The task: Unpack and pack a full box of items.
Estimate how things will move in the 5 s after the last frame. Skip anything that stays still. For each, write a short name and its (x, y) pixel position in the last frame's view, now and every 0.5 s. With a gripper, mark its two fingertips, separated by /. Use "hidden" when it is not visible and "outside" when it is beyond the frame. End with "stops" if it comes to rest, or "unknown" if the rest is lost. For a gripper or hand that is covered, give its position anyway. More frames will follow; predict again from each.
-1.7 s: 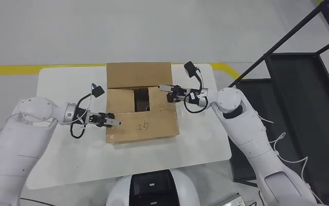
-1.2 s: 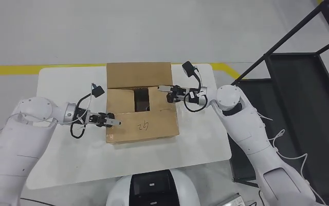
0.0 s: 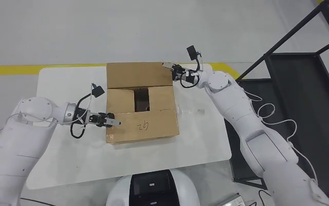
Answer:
brown cardboard box: (141, 104) (141, 107) (140, 110) (140, 114) stops
robot's left gripper: (113, 121)/(120, 123) (113, 121)/(120, 123) (116, 121)/(121, 126) (114, 117)/(117, 121) (112, 111)/(114, 106) (112, 109)/(114, 103) stops
robot's right gripper: (163, 63)/(172, 75) (166, 60)/(167, 72) (165, 82)/(165, 89) (158, 95)/(160, 100) (157, 95)/(160, 100) (175, 88)/(172, 98) (181, 93)/(190, 103) (192, 100)/(207, 107) (187, 109)/(206, 114) (190, 108)/(207, 112) (191, 109)/(204, 112)

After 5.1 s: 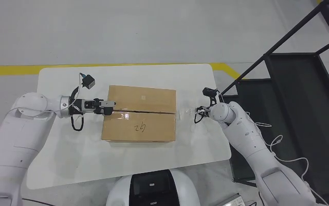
clear packing tape strip: (188, 112) (188, 111) (187, 110) (186, 109) (173, 108) (165, 106) (160, 106) (152, 108) (150, 108) (149, 109) (147, 111)
robot's left gripper: (112, 109)/(114, 103) (112, 109)/(114, 103) (112, 109)/(114, 103) (113, 109)/(117, 103) (113, 110)/(117, 105) (113, 111)/(117, 105) (112, 111)/(116, 104) (111, 111)/(114, 104) (111, 111)/(112, 106) (100, 105)/(91, 99) (94, 106)/(83, 100)
robot's right gripper: (193, 110)/(202, 112) (197, 107)/(197, 107) (205, 104)/(205, 104) (203, 110)/(203, 110) (179, 102)/(179, 102) (160, 100)/(160, 100) (157, 97)/(157, 97) (140, 99)/(140, 100) (138, 100)/(138, 100) (137, 101)/(137, 101) (129, 105)/(129, 105)

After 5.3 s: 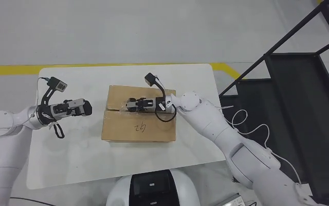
robot's left gripper: (94, 107)/(82, 101) (96, 108)/(86, 102) (98, 108)/(88, 102) (97, 108)/(87, 102) (96, 108)/(85, 102) (96, 109)/(85, 103) (95, 109)/(84, 103) (92, 109)/(80, 103) (87, 109)/(74, 104) stops
robot's right gripper: (126, 105)/(126, 105) (125, 102)/(125, 102) (128, 98)/(128, 98) (120, 105)/(120, 105) (118, 106)/(118, 106) (114, 109)/(117, 108) (110, 112)/(119, 105) (104, 108)/(114, 112) (98, 111)/(109, 114) (95, 111)/(107, 114) (99, 105)/(107, 109)

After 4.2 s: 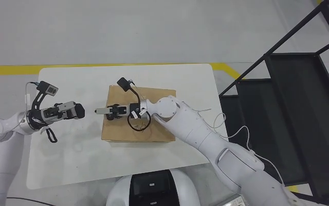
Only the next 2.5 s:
robot's left gripper: (86, 109)/(72, 103) (85, 109)/(71, 103) (92, 111)/(79, 105) (106, 113)/(97, 108) (104, 111)/(100, 102) (105, 110)/(102, 99)
robot's right gripper: (96, 111)/(107, 113) (95, 111)/(107, 114) (104, 100)/(110, 105) (129, 103)/(136, 109) (148, 98)/(154, 107) (149, 103)/(156, 111)

